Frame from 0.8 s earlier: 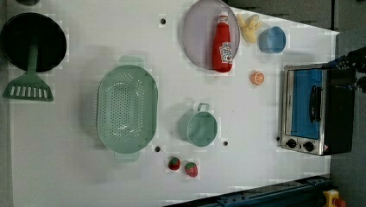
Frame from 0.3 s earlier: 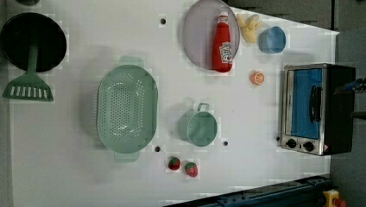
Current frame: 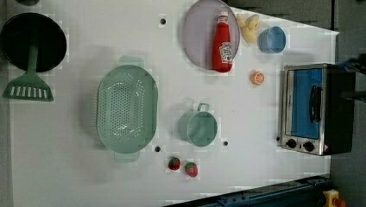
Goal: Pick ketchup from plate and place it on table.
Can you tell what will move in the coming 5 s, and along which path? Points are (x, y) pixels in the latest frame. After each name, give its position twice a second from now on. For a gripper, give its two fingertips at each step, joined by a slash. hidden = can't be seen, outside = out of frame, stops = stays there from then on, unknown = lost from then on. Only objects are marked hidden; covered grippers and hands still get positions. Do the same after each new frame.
red ketchup bottle: (222, 44) (222, 44) (222, 44) (222, 44) (222, 43) (228, 42) (243, 40) (257, 38) (262, 61) (267, 84) (260, 101)
black robot gripper: (337, 66)/(341, 94) (262, 67)/(280, 82) (232, 66)/(251, 71) (223, 52)/(242, 55) (214, 50)/(229, 51) (213, 48)/(225, 47) (228, 46)/(240, 46) (242, 44)/(254, 44) (248, 66)/(259, 66) (253, 88)/(263, 89) (247, 105)/(258, 106)

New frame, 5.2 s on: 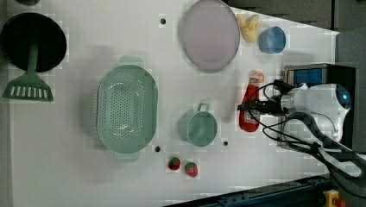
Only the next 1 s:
red ketchup bottle: (250, 104) (241, 111) (239, 111)
black robot gripper: (238, 107)/(249, 109) (241, 98)/(256, 106) (277, 62)/(295, 76)

